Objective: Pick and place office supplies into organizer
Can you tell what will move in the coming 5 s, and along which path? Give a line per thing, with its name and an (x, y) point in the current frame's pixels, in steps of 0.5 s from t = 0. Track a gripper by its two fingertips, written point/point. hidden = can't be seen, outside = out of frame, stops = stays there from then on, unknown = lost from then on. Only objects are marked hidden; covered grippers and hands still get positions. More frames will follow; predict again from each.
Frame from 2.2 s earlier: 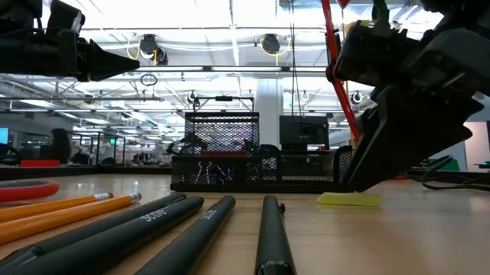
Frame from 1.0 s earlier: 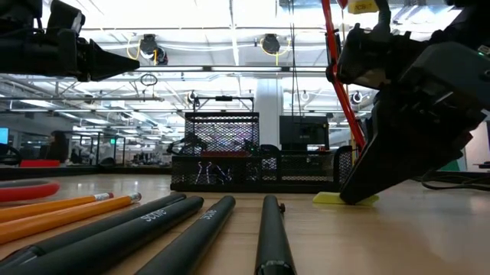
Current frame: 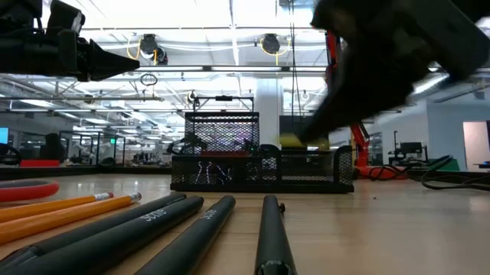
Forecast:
yellow sticky note pad: (303, 141) (234, 102) (224, 143) (222, 157) (220, 165) (219, 172) stops
robot's left gripper: (140, 64)/(140, 63) (140, 64)/(140, 63) (140, 64)/(140, 63) (140, 64)/(140, 64) (140, 64)/(140, 64) (140, 64)/(140, 64) (140, 66)/(140, 66) (140, 71)/(139, 70) (112, 83)/(108, 81) (74, 127)/(62, 127) (86, 146)/(36, 145)
robot's right gripper: (290, 134)/(289, 134) (230, 105)/(232, 105) (222, 144)/(224, 142) (220, 157)/(222, 155) (215, 151)/(220, 147) (228, 43)/(230, 49) (302, 55)/(302, 55) (329, 108)/(329, 108) (331, 121)/(331, 121) stops

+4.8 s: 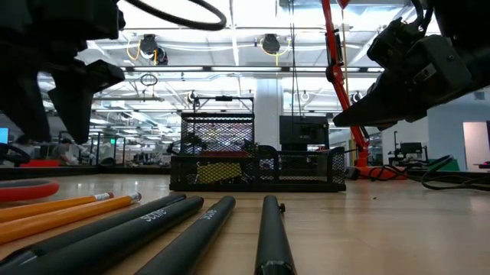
yellow sticky note pad: (219, 172) (219, 172) (219, 172) (219, 172) (219, 172) (219, 172) (219, 172) (219, 172) (214, 172) (209, 171) (204, 171)
black mesh desk organizer: (248, 160) (248, 160) (248, 160) (248, 160) (248, 160) (248, 160) (248, 160) (248, 160) (243, 159) (236, 159) (230, 159)
red-handled scissors: (23, 191) (23, 191) (22, 192) (20, 193) (39, 150) (128, 60) (187, 31) (229, 58) (232, 80) (226, 99) (226, 109)
robot's left gripper: (88, 142)/(51, 142) (86, 165)/(33, 171) (79, 201)/(21, 220) (48, 214)/(34, 218) (98, 150)/(95, 151) (174, 23)/(173, 24) outside (258, 12)/(257, 15) (274, 40)/(274, 43) (270, 65)/(268, 68) (268, 76)/(266, 79)
robot's right gripper: (332, 121)/(332, 121) (332, 121)/(332, 122) (332, 121)/(332, 122) (332, 121)/(332, 122) (332, 121)/(332, 121) (332, 121)/(332, 121) (332, 121)/(332, 121) (332, 121)/(332, 122) (333, 130)/(333, 131) (334, 137)/(334, 137) (332, 133)/(332, 133)

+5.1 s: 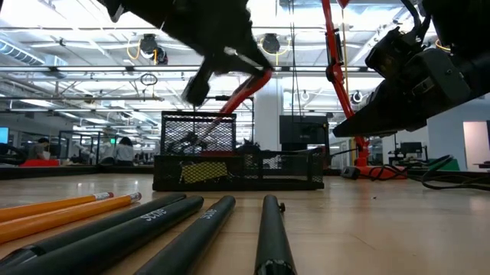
yellow sticky note pad: (204, 171) (204, 171) (203, 171) (203, 171) (199, 171) (196, 171) stops
red-handled scissors: (228, 109) (227, 109) (230, 113) (230, 113) (224, 114) (219, 116) (216, 120) (214, 122) (217, 120) (226, 119) (227, 118)
robot's left gripper: (271, 68)/(270, 71) (267, 71)/(266, 74) (266, 83)/(265, 86) (265, 92)/(263, 95) (263, 95)/(262, 97) (250, 104)/(249, 107) (243, 111)/(241, 113) (248, 101)/(242, 114) (251, 83)/(242, 105) (247, 53)/(239, 76) (221, 17)/(218, 34)

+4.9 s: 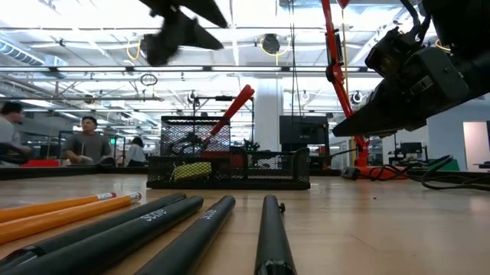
robot's left gripper: (226, 22)/(223, 43) (184, 70)/(182, 71) (160, 145)/(159, 146) (160, 159)/(160, 159) (151, 159)/(151, 159) (100, 179)/(100, 179) (81, 70)/(81, 70) outside outside outside (115, 92)/(119, 90)
robot's right gripper: (331, 132)/(331, 132) (331, 132)/(331, 132) (330, 129)/(330, 129) (330, 129)/(330, 129) (330, 129)/(330, 130) (330, 127)/(330, 127) (319, 89)/(319, 90) (336, 39)/(336, 39) (338, 51)/(338, 51) stops

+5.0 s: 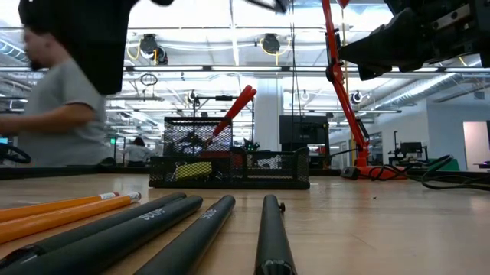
yellow pencil: (66, 216) (66, 216) (66, 216) (64, 211) (47, 206) hidden hidden hidden hidden hidden hidden
yellow pencil: (56, 206) (56, 206) (60, 208) (58, 209) (41, 205) hidden hidden hidden hidden hidden hidden
robot's left gripper: (115, 92)/(119, 90) (78, 167)/(95, 163) (85, 203)/(103, 205) (73, 225)/(83, 234) (26, 222)/outside (2, 201)/outside outside outside outside outside outside

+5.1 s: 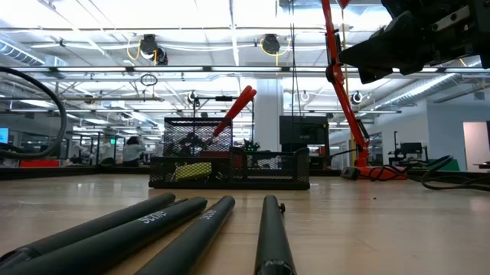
yellow pencil: hidden (46, 195) (46, 195) (46, 195) (46, 195) (46, 195) (46, 195) (47, 195) (51, 187) (64, 142) (147, 68)
robot's left gripper: outside outside outside outside (67, 168)/(50, 169) (49, 219)/(26, 232) (60, 223)/(44, 236) (64, 226)/(50, 236) (72, 229)/(70, 230) (136, 130)/(136, 129) (213, 7)/(213, 7)

